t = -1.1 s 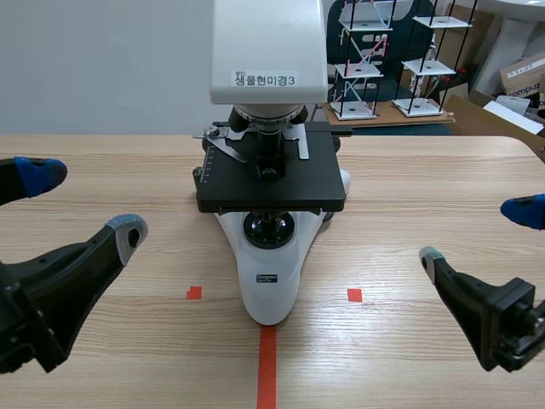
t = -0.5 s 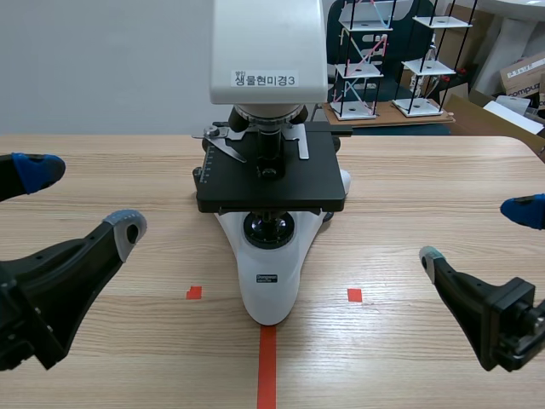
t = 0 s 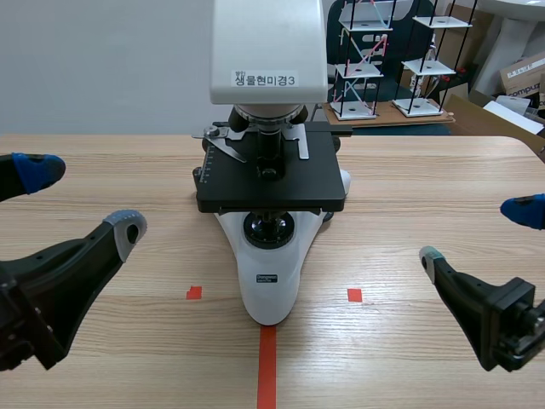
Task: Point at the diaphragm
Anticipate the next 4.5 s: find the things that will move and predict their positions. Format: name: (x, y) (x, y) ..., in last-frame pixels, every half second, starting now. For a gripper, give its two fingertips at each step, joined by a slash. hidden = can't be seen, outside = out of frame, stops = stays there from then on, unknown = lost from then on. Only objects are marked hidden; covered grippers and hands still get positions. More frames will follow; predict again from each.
robot's left gripper: (64, 166)/(135, 217) (82, 179)/(112, 201) (77, 234)/(77, 234) (113, 302)/(113, 302) (137, 298)/(137, 298) (186, 274)/(186, 274) (203, 281)/(203, 281) stops

